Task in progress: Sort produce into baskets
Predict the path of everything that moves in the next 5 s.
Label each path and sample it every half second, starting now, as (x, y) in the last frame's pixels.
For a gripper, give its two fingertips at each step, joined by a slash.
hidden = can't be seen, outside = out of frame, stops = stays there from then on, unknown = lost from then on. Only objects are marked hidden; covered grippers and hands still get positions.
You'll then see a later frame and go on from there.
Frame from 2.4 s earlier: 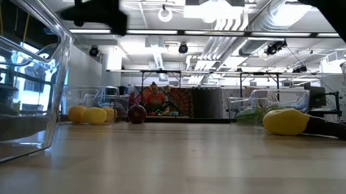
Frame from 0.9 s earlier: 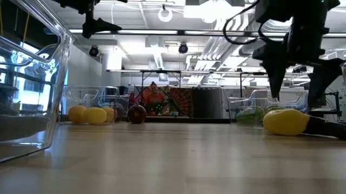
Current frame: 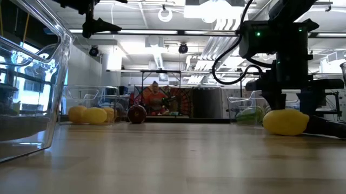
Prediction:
yellow lemon: (285, 122) (282, 122) (279, 122) stops
robot's left gripper: (122, 29)/(128, 5) (122, 30)/(128, 5) (122, 30)/(128, 6) (122, 30)/(128, 6) (121, 30)/(128, 6) (125, 21)/outside (96, 23)/outside outside outside outside outside
robot's right gripper: (280, 127)/(302, 126) (242, 71)/(249, 74) outside/(312, 9) outside outside outside outside/(242, 10) (211, 16)/(226, 43) (211, 20)/(226, 45) (210, 22)/(225, 46) (211, 24)/(227, 47)

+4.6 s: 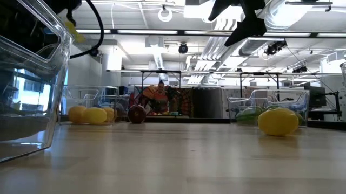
dark purple eggplant: (16, 128) (15, 126) (36, 129) (37, 129) (37, 129) (37, 129) (38, 126) (46, 103) (153, 27) (250, 13) (320, 15)
robot's left gripper: outside outside (45, 88)/(45, 88) (31, 89)/(31, 88) outside (23, 99)/outside (19, 126)/outside (35, 116)/(26, 115) (155, 25)/(157, 19) (254, 23)/(258, 12) outside
robot's right gripper: (210, 22)/(225, 46) (211, 24)/(227, 47) (211, 24)/(226, 47) (211, 24)/(226, 47) (210, 25)/(226, 47) (208, 26)/(227, 47) (209, 26)/(226, 47) (211, 24)/(227, 46) outside/(234, 15) outside/(239, 5) outside/(243, 13)

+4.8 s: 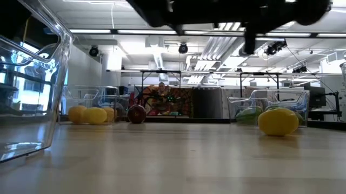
dark purple eggplant: (311, 8) (332, 26) hidden hidden hidden hidden hidden hidden hidden hidden hidden
yellow lemon: (278, 122) (278, 122) (278, 122) (278, 122) (278, 122) (278, 122) (278, 122) (244, 102) (174, 72) (119, 62) (107, 77)
robot's left gripper: (325, 1)/outside outside (332, 27)/outside (211, 65)/(212, 54) (158, 33)/(159, 17) (153, 16)/outside (152, 20)/(153, 4) (152, 21)/(153, 5) outside outside outside
robot's right gripper: outside/(241, 10) outside/(243, 14) outside/(244, 14) outside/(243, 13) (232, 35)/(252, 52) (252, 99)/(277, 101) (259, 122)/(289, 120) (256, 123)/(270, 122) (145, 48)/(153, 56) (109, 56)/(115, 64) (103, 70)/(111, 79)

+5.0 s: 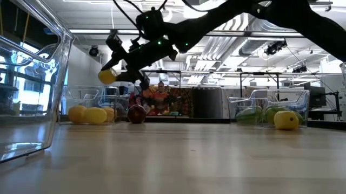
yellow lemon: (107, 77) (108, 100) (109, 115) stops
yellow lemon with dark stem spot: (286, 120) (286, 120) (286, 120) (286, 120) (286, 120) (286, 120) (286, 120) (286, 120) (227, 86) (140, 61) (108, 65)
robot's right gripper: (103, 70)/(111, 79) (102, 62)/(116, 83) (148, 68)/(163, 76) (219, 64)/(237, 78) (264, 79)/(291, 89) (270, 110)/(301, 113) (269, 121)/(300, 123) (270, 130)/(298, 130) (219, 97)/(228, 103) (121, 59)/(130, 68) (97, 62)/(107, 71)

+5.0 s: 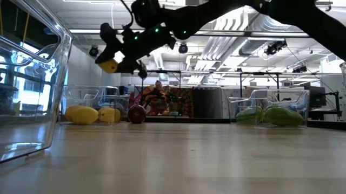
yellow lemon with dark stem spot: (108, 65) (104, 105) (107, 114) stops
robot's left gripper: outside outside outside (137, 0)/outside (157, 64)/(166, 57) (160, 85)/(170, 80) (144, 91)/(153, 89) (144, 92)/(151, 91) (140, 97)/(140, 97) (141, 97)/(141, 97) (139, 105)/(139, 105)
robot's right gripper: (97, 62)/(107, 71) (96, 69)/(108, 83) (126, 56)/(140, 70) (188, 62)/(202, 76) (228, 66)/(243, 85) (230, 68)/(244, 86) (228, 68)/(245, 86) (228, 68)/(247, 86) (232, 73)/(252, 89) stops

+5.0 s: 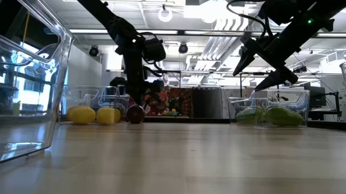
dark red apple: (136, 114) (136, 114) (136, 114) (137, 114) (152, 115) (168, 115) (174, 115) stops
robot's left gripper: (139, 105)/(139, 105) (136, 99)/(136, 99) (133, 99)/(133, 99) (134, 106)/(134, 106) (145, 106)/(145, 106) (165, 107)/(165, 107) (171, 101)/(171, 101) (154, 61)/(157, 58) (161, 63)/(172, 43) (162, 79)/(185, 59) (178, 88)/(204, 71)
robot's right gripper: (233, 76)/(253, 91) (234, 76)/(254, 91) (233, 77)/(253, 92) (233, 76)/(253, 92) (233, 76)/(253, 92) (233, 77)/(253, 92) (233, 77)/(251, 89) (214, 33)/(223, 58) outside/(219, 26) outside/(221, 22) outside/(234, 16)

